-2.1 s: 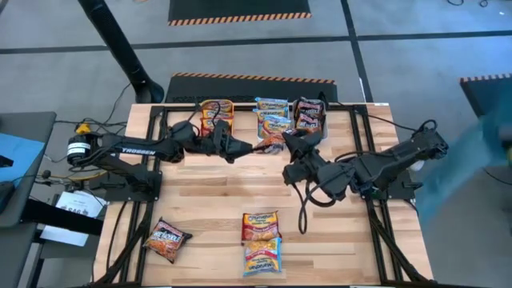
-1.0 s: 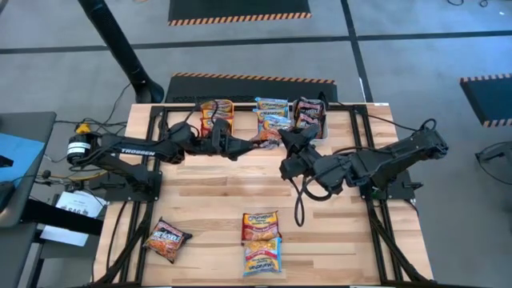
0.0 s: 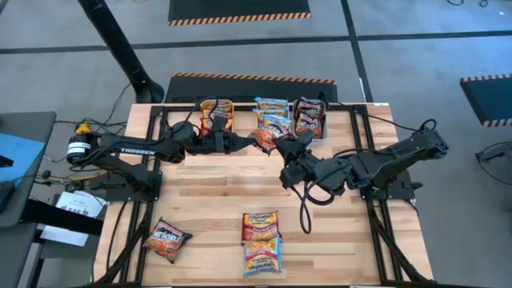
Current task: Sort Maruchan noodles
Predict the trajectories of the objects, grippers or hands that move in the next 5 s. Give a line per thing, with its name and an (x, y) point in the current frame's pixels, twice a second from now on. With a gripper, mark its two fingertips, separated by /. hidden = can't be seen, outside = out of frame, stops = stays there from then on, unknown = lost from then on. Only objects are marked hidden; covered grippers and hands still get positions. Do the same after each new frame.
black and orange noodle packet: (270, 137) (270, 136) (269, 145) (263, 162) (252, 185) (241, 199) (236, 204) stops
robot's left gripper: (255, 139)/(255, 139) (255, 140)/(255, 140) (257, 146)/(257, 146) (256, 153)/(256, 153) (246, 177)/(246, 177) (230, 193)/(230, 193) stops
robot's right gripper: (273, 140)/(273, 140) (276, 140)/(277, 138) (280, 148)/(283, 143) (292, 151)/(296, 145) (288, 155)/(288, 149) (274, 161)/(273, 156) (273, 142)/(272, 136) (279, 135)/(278, 128) (282, 138)/(281, 132) (284, 151)/(284, 145) (290, 174)/(289, 169)

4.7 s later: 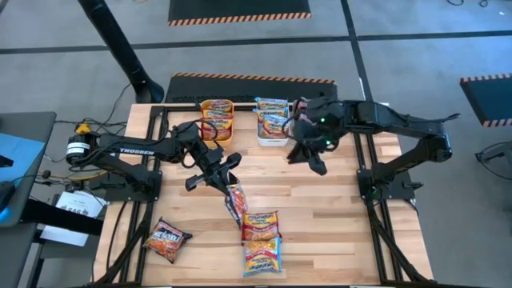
black and orange noodle packet: (236, 204) (235, 205) (233, 206) (231, 206) (232, 206) (232, 206) (234, 205) (240, 196) (247, 184) (254, 173) (260, 160)
robot's left gripper: (230, 194)/(230, 194) (230, 194)/(230, 194) (229, 195)/(229, 195) (226, 197)/(226, 197) (226, 197)/(226, 197) (228, 196)/(228, 196) (229, 195)/(229, 195) (228, 189)/(228, 189) (240, 174)/(240, 174) (245, 165)/(245, 165) (249, 156)/(249, 156)
robot's right gripper: (288, 163)/(287, 158) (290, 179)/(289, 174) (281, 185)/(281, 181) (270, 190)/(269, 187) (269, 194)/(268, 191) (270, 191)/(268, 188) (270, 192)/(267, 187) (268, 187)/(263, 180) (270, 195)/(263, 187) (267, 190)/(261, 178) (268, 174)/(267, 161)

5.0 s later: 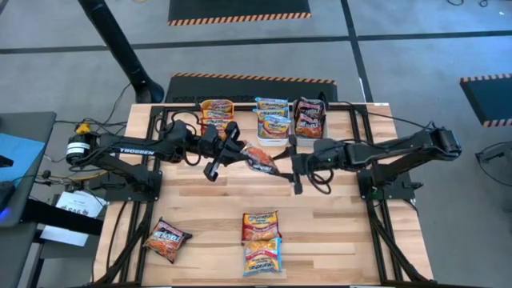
black and orange noodle packet: (260, 160) (259, 160) (259, 159) (261, 154) (262, 151) (261, 148) (260, 146) (270, 143) (285, 137) (301, 130) (305, 145)
robot's left gripper: (249, 156)/(249, 156) (249, 155)/(249, 155) (250, 152)/(250, 152) (251, 149)/(251, 149) (252, 147)/(252, 147) (252, 148)/(252, 148) (253, 149)/(253, 151) (253, 138)/(251, 147) (252, 142)/(250, 151) stops
robot's right gripper: (268, 174)/(267, 161) (275, 169)/(276, 155) (273, 176)/(274, 161) (272, 174)/(273, 159) (264, 161)/(267, 147) (259, 153)/(262, 146) (262, 154)/(262, 153) (278, 143)/(279, 142) (297, 134)/(297, 133) (314, 126)/(314, 126) (315, 147)/(315, 146)

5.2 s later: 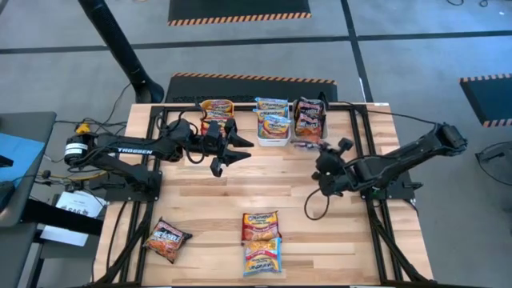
black and orange noodle packet: (308, 145) (317, 126) (311, 114) (312, 114) (311, 117) (309, 121) (309, 126) stops
robot's right gripper: (318, 144)/(319, 143) (328, 124)/(328, 124) (316, 111)/(317, 111) (324, 107)/(324, 107) (320, 113)/(321, 112) (317, 121)/(318, 120) (317, 127)/(319, 125) (316, 139)/(321, 132) (313, 133)/(319, 126) (311, 101)/(318, 95) (307, 99)/(314, 94)

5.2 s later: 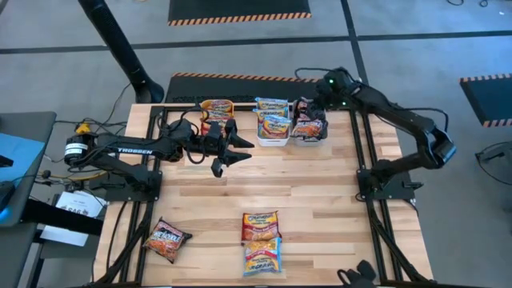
robot's right gripper: (307, 106)/(314, 101) (308, 123)/(314, 117) (309, 129)/(315, 123) (309, 134)/(314, 127) (311, 131)/(312, 130) (313, 126)/(313, 126) (314, 116)/(314, 116) (315, 120)/(315, 119) (314, 125)/(315, 124) (314, 128)/(317, 123) (310, 139)/(313, 133)

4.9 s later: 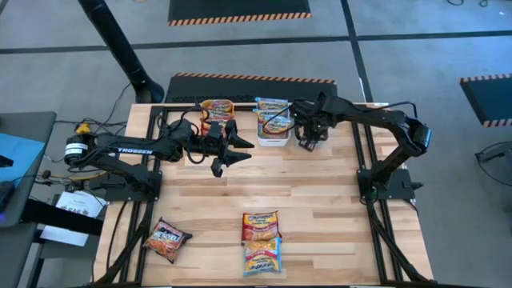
robot's left gripper: (254, 146)/(251, 155) (254, 146)/(251, 155) (254, 146)/(251, 155) (254, 147)/(252, 155) (254, 147)/(252, 155) (252, 143)/(250, 151) (241, 144)/(240, 153) (227, 151)/(225, 159) (222, 159)/(221, 166) (212, 182)/(211, 187) (195, 200)/(196, 205)
robot's right gripper: (312, 136)/(316, 130) (312, 139)/(315, 134) (312, 142)/(315, 137) (309, 136)/(313, 132) (313, 136)/(317, 132) (313, 134)/(317, 130) (310, 135)/(314, 130) (302, 165)/(305, 158) (286, 189)/(287, 177) (278, 199)/(276, 186) (274, 200)/(270, 185)

